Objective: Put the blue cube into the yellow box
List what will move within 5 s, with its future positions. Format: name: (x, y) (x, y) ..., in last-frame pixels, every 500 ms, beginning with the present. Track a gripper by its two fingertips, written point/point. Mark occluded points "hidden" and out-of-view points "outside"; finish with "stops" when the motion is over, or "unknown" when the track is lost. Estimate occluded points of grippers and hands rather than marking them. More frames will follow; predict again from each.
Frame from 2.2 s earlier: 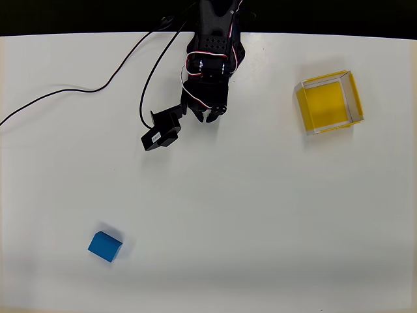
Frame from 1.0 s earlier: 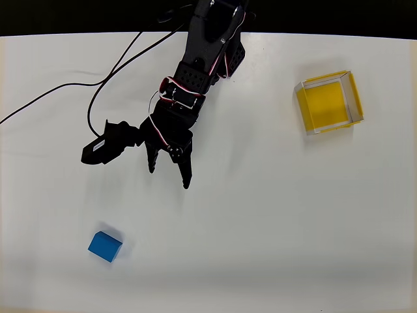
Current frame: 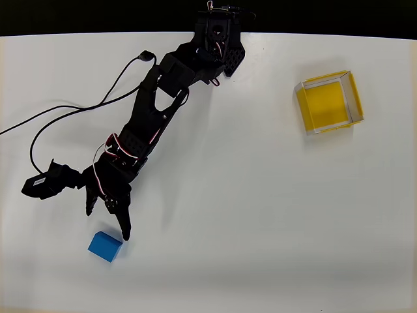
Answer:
blue cube: (106, 246) (106, 246) (106, 246) (105, 246) (103, 247) (101, 248) (99, 249) (107, 253) (145, 258) (212, 255) (287, 188)
gripper: (91, 215)/(120, 242) (85, 233)/(116, 259) (90, 238)/(120, 263) (89, 241)/(116, 263) (89, 241)/(114, 260) (88, 243)/(110, 259) (89, 241)/(110, 256) (93, 244)/(115, 258) (124, 257)/(149, 269) (197, 256)/(230, 258) (291, 213)/(321, 199)

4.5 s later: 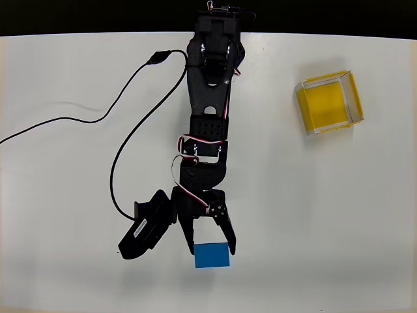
blue cube: (212, 255) (287, 188) (350, 127) (361, 113) (359, 109) (352, 103) (343, 102) (331, 101) (322, 100) stops
gripper: (197, 256)/(230, 258) (291, 213)/(321, 199) (342, 140)/(362, 115) (351, 129)/(368, 104) (351, 124)/(365, 100) (343, 116)/(356, 92) (334, 116)/(347, 92) (330, 115)/(343, 91) (331, 116)/(345, 91) (304, 169)/(312, 161) (229, 181)/(231, 181)

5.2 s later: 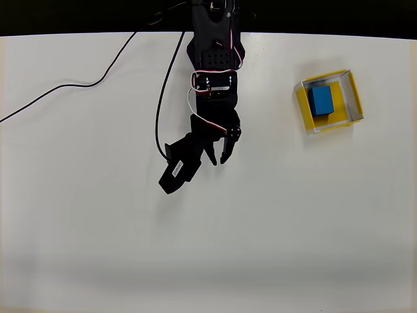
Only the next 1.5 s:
gripper: (217, 166)/(218, 166) (206, 145)/(206, 145) (206, 122)/(206, 122) (205, 121)/(205, 121)

